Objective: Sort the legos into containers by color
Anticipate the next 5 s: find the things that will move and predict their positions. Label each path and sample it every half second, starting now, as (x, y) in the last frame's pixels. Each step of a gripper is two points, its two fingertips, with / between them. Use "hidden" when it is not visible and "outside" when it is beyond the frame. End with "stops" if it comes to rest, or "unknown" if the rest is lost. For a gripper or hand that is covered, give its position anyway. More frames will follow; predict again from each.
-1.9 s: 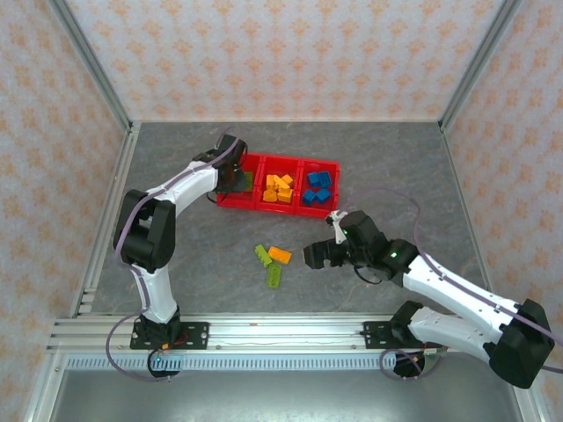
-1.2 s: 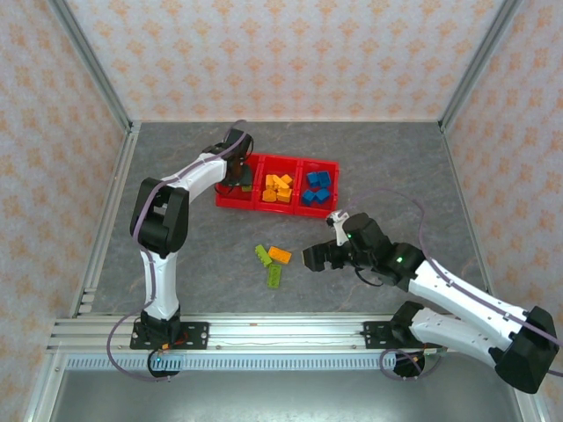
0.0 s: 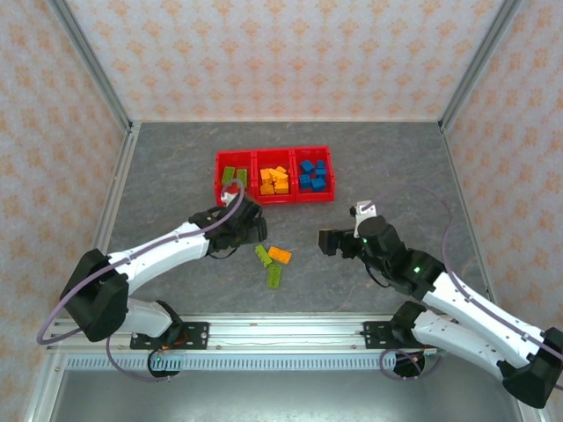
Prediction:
green lego brick: (263, 256) (263, 256) (262, 258) (257, 258) (249, 252) (236, 214) (234, 188) (236, 185) (235, 187) hidden hidden
robot's left gripper: (236, 230)/(259, 228) (253, 253)/(272, 251) (255, 254)/(268, 253) (254, 252)/(260, 251) (251, 245)/(258, 245) (229, 206)/(235, 205) (230, 179)/(236, 178) (232, 173)/(238, 173) (222, 165)/(240, 163) (230, 181)/(258, 181) (257, 228)/(282, 239)

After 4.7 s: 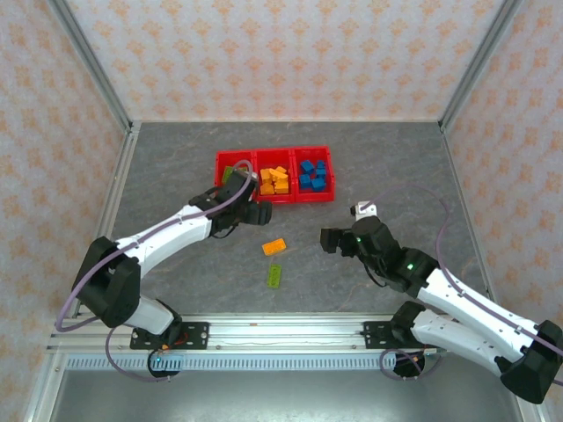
orange lego brick: (274, 247) hidden hidden hidden hidden hidden hidden hidden (270, 178) stops
robot's left gripper: (238, 205)/(265, 209) (266, 241)/(288, 256) (267, 240)/(284, 253) (271, 247)/(278, 251) (255, 221)/(260, 223) (257, 177)/(263, 177) (264, 181)/(270, 182) (260, 171)/(278, 172) (245, 138)/(271, 137) (226, 203)/(258, 202) (240, 245)/(271, 246)

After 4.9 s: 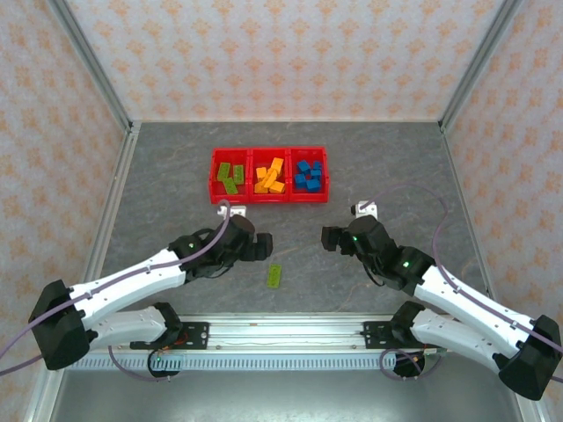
green lego brick: (274, 276) (274, 276) (274, 276) (268, 270) (259, 262) hidden (231, 172) stops
robot's left gripper: (235, 240)/(266, 240) (257, 261)/(288, 265) (262, 266)/(285, 270) (267, 268)/(275, 268) (234, 220)/(240, 219) (216, 166)/(220, 165) (221, 160)/(236, 158) (187, 160)/(218, 152) (155, 196)/(187, 186) (146, 197)/(179, 186) (144, 210)/(178, 198)
robot's right gripper: (329, 228)/(361, 227) (330, 227)/(362, 226) (330, 227)/(362, 226) (330, 227)/(362, 226) (330, 227)/(363, 226) (331, 226)/(363, 225) (331, 226)/(364, 225) (338, 221)/(371, 222) (377, 183)/(413, 193) (387, 199)/(418, 210) (390, 195)/(420, 206)

